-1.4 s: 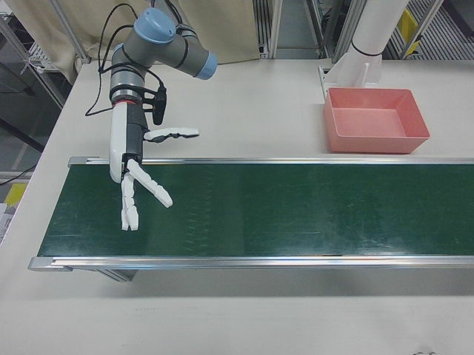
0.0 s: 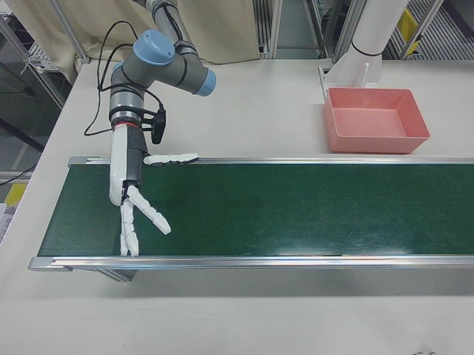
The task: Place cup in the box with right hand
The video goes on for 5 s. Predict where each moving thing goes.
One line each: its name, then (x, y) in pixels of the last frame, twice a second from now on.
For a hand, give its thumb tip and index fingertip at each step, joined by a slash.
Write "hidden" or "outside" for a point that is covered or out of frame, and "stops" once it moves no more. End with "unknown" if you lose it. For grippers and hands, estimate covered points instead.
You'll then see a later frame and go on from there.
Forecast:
blue plastic cup: hidden hidden hidden hidden hidden (458, 205) (413, 204) (367, 204) (320, 204) (276, 203) (239, 201)
five-fingered robot hand: (198, 157)/(169, 232) (200, 167)/(176, 233) (202, 177)/(183, 233) (206, 177)/(187, 234) (211, 169)/(190, 235) (216, 162)/(194, 236) (219, 179)/(201, 241) (225, 186)/(210, 244) (234, 186)/(221, 245) (243, 186)/(233, 244) (253, 184)/(247, 239)

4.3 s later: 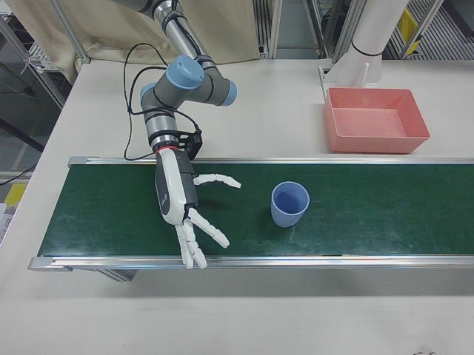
blue plastic cup: (290, 204) (253, 202) (251, 180) (283, 141) (331, 105) (384, 69) (400, 69) (389, 97) (378, 124) (375, 135) (376, 135)
five-fingered robot hand: (240, 186)/(227, 246) (249, 185)/(242, 241) (271, 163)/(269, 214) (305, 123)/(309, 169) (348, 85)/(361, 124) (393, 47)/(418, 80) (375, 51)/(394, 88) (310, 89)/(310, 135) (245, 126)/(225, 183) (212, 137)/(178, 210) (204, 134)/(164, 218)

